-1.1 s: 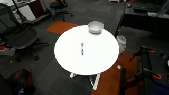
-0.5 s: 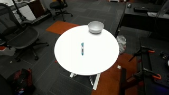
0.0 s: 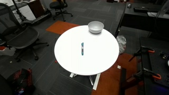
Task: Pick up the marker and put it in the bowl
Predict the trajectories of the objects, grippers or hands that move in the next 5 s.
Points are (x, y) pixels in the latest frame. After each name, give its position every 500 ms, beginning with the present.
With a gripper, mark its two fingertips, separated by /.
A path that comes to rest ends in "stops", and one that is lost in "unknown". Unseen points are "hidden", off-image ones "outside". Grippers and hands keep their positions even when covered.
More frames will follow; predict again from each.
gripper: outside/(109, 2) (104, 11)/(93, 16) (95, 28)/(84, 32) (93, 36)/(82, 38) (90, 39)/(79, 41) (88, 41)/(78, 43) (87, 43)/(78, 45) (88, 45)/(78, 47) (87, 47)/(78, 48) (85, 48)/(79, 49) (83, 48)/(81, 49)

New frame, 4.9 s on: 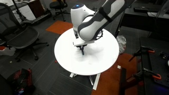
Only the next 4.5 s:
teal marker: (82, 49) (82, 48) (84, 38) (88, 27) (93, 20) (96, 17) (98, 19) (97, 23) (95, 26) (95, 28)
gripper: (83, 48)/(81, 49) (83, 48)/(81, 48) (84, 39)/(82, 39) (89, 26)/(87, 27) (93, 20)/(91, 20) (97, 17)/(95, 17) (99, 19)/(97, 20) (98, 23)/(96, 23) (98, 23)/(94, 24) (99, 22)/(91, 23)

